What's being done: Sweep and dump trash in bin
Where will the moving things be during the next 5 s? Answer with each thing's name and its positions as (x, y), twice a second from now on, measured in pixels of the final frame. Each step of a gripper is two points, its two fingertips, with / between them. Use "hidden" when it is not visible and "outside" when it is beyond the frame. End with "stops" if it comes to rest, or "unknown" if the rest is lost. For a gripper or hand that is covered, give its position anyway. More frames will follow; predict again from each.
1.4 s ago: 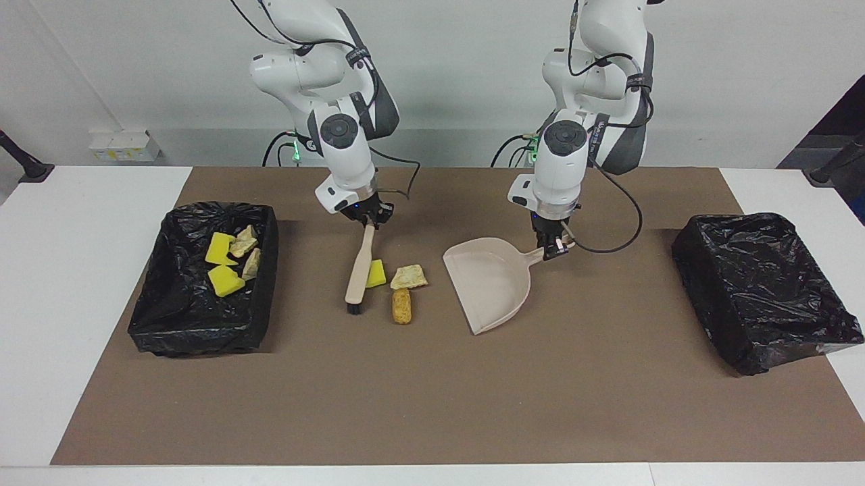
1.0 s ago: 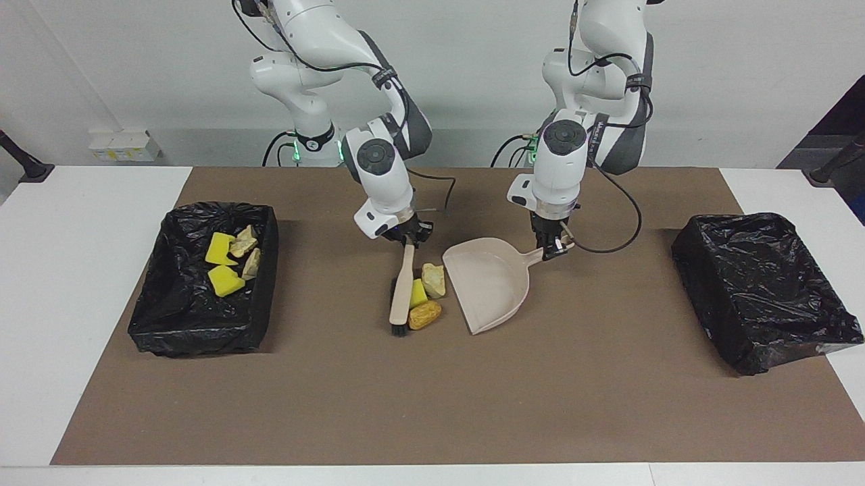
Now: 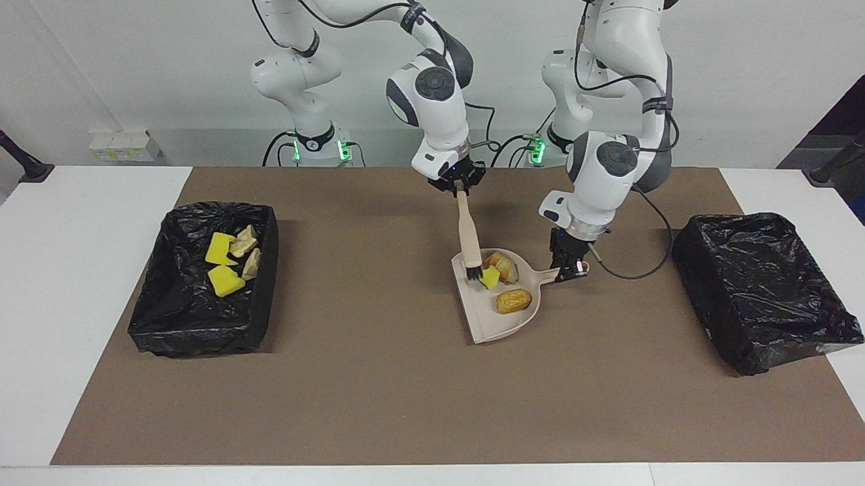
beige hand brush: (468, 235) (443, 223) (442, 210) (468, 195) (478, 192) (481, 194) (487, 198) stops
beige dustpan: (499, 293) (516, 296) (550, 289) (627, 277) (704, 258) (767, 252) (808, 260) (843, 239) (811, 246) (728, 284) (634, 314)
yellow sponge piece: (489, 277) (492, 287) (526, 280) (601, 271) (679, 256) (739, 253) (747, 273) (746, 277) (746, 277) hidden (746, 277)
pale tan food chunk: (501, 266) (513, 278) (548, 271) (621, 259) (697, 242) (762, 236) (767, 259) (766, 271) (766, 271) hidden (766, 271)
golden brown nugget: (512, 301) (529, 305) (565, 300) (642, 288) (719, 270) (784, 262) (787, 282) (780, 304) stops
robot's left gripper: (555, 271)/(560, 282) (570, 276)/(576, 286) (609, 270)/(615, 281) (688, 256)/(695, 268) (770, 240)/(779, 251) (849, 222)/(857, 233) outside outside outside (782, 230)/(796, 240) (668, 256)/(682, 262)
robot's right gripper: (456, 196)/(465, 194) (433, 182)/(443, 181) (430, 172)/(440, 171) (463, 154)/(473, 153) (469, 161)/(478, 161) (472, 161)/(481, 161) (479, 166)/(487, 166) (479, 170)/(490, 170) (467, 186)/(500, 183) (404, 232)/(441, 235) (320, 247)/(362, 253)

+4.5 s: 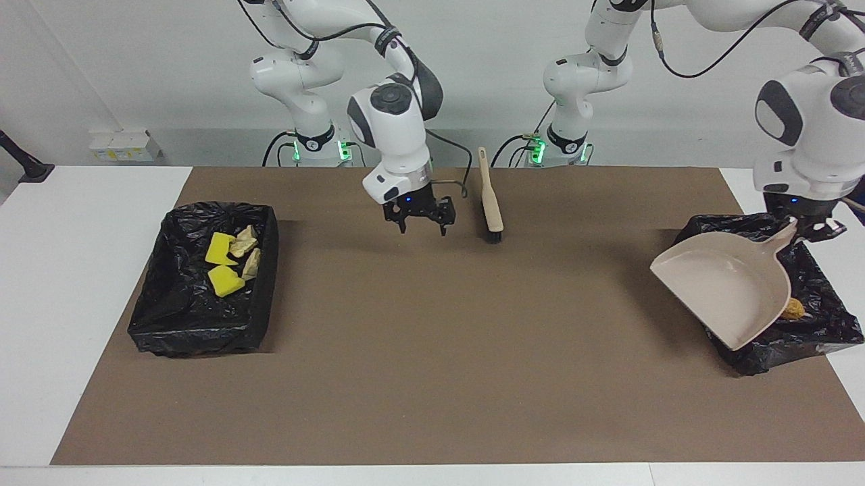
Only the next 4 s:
beige dustpan: (729, 283) (634, 314) (549, 327) (499, 322) stops
robot's left gripper: (782, 230)/(796, 240) (668, 255)/(682, 262) (543, 268)/(556, 270) (486, 266)/(498, 266) (512, 269)/(550, 266) (610, 252)/(653, 252) (655, 191)/(702, 196) (664, 176)/(710, 181) unknown
robot's right gripper: (404, 232)/(441, 234) (320, 247)/(362, 253) (249, 195)/(296, 201) (240, 147)/(288, 153) (235, 155)/(284, 159) (235, 154)/(284, 158) (224, 155)/(272, 160) (222, 155)/(270, 160) unknown

